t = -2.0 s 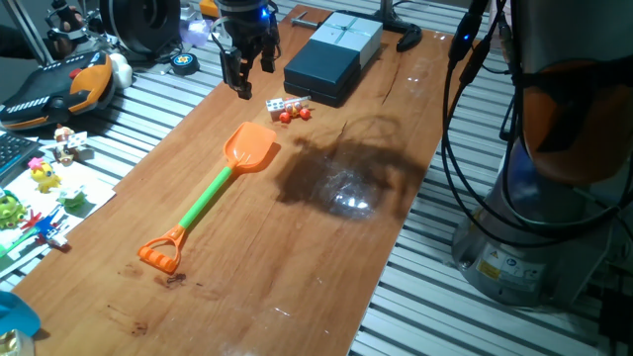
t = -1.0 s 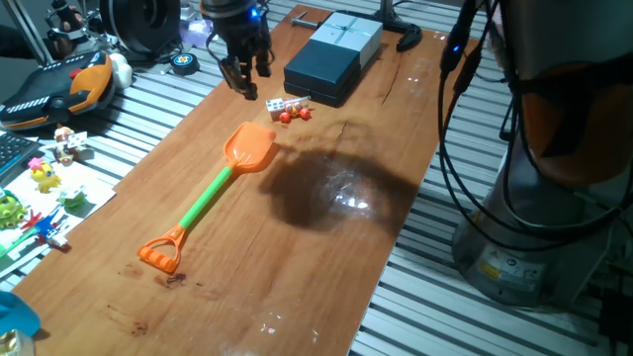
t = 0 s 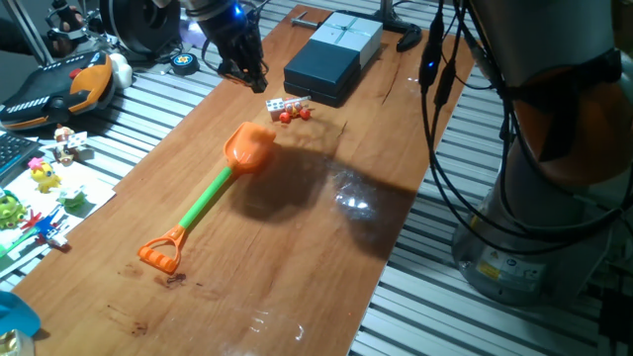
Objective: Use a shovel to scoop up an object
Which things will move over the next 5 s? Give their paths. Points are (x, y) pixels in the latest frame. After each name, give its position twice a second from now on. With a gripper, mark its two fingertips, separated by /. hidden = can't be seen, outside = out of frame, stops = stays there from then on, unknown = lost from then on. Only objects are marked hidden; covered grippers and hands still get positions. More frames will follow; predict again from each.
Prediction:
gripper: (261, 93)/(261, 92) (261, 92)/(261, 92) (260, 93)/(260, 93) (260, 93)/(260, 93) (260, 93)/(260, 93) (251, 99)/(251, 99) (237, 124)/(237, 124) (235, 129)/(235, 129) (235, 129)/(235, 129) (236, 129)/(236, 129) (219, 148)/(219, 148)

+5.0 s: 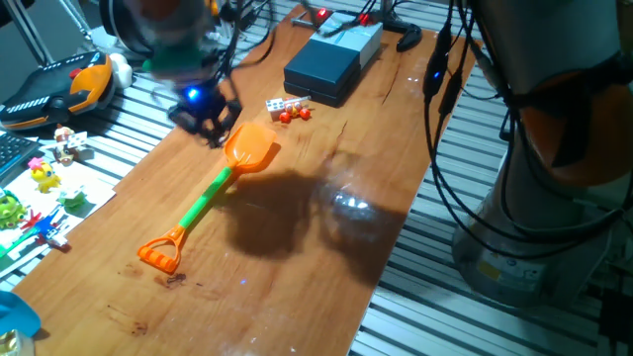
orange toy shovel with green shaft: (210, 194) (210, 194) (210, 194) (210, 194) (210, 194) (210, 194) (210, 194) (210, 194) (208, 192) (206, 188) (209, 176)
gripper: (219, 148)/(219, 148) (205, 167)/(205, 167) (202, 175)/(202, 175) (197, 187)/(203, 188) (194, 191)/(206, 194) (194, 195)/(207, 198) (195, 201)/(208, 205) (195, 205)/(208, 209) (197, 207)/(208, 210) (198, 204)/(206, 207) (198, 189)/(205, 191)

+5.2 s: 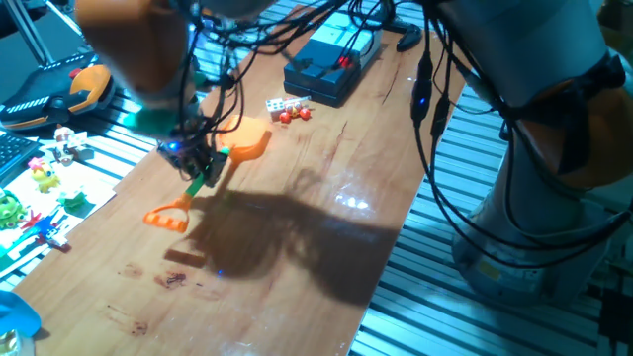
orange toy shovel with green shaft: (210, 171) (219, 164) (229, 159) (235, 156) (240, 155) (246, 150) (251, 145) (258, 141) (264, 138) (267, 134) (270, 131)
gripper: (202, 185)/(209, 187) (211, 177)/(219, 179) (220, 172)/(228, 173) (228, 168)/(236, 170) (235, 166)/(242, 168) (241, 161)/(249, 163) (245, 155)/(252, 157) (252, 152)/(260, 153) (258, 147)/(265, 149) (260, 144)/(268, 146) (265, 140)/(273, 142)

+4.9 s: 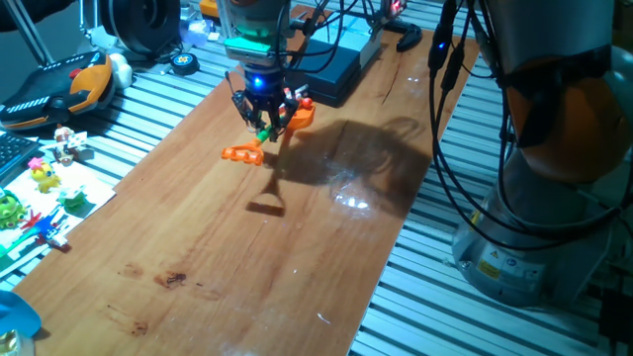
orange toy shovel with green shaft: (270, 132) (269, 129) (259, 129) (244, 131) (228, 140) (219, 155) (216, 172) (219, 193) (222, 206) (222, 212) (224, 221)
white block toy with red wheels: (294, 102) (293, 102) (283, 100) (270, 98) (256, 102) (249, 112) (248, 126) (254, 144) (255, 156) (254, 160) (253, 162)
gripper: (264, 141)/(272, 143) (265, 139)/(273, 140) (255, 140)/(263, 141) (238, 142)/(246, 143) (223, 151)/(231, 152) (214, 167)/(222, 168) (211, 184)/(219, 186) (215, 202)/(223, 204) (216, 215)/(224, 217) (215, 222)/(223, 224) (213, 223)/(224, 226)

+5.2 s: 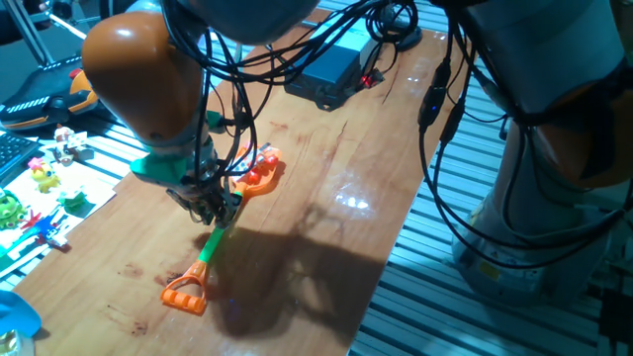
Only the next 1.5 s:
gripper: (213, 223)/(224, 226) (216, 216)/(224, 217) (222, 188)/(222, 188) (227, 160)/(227, 160)

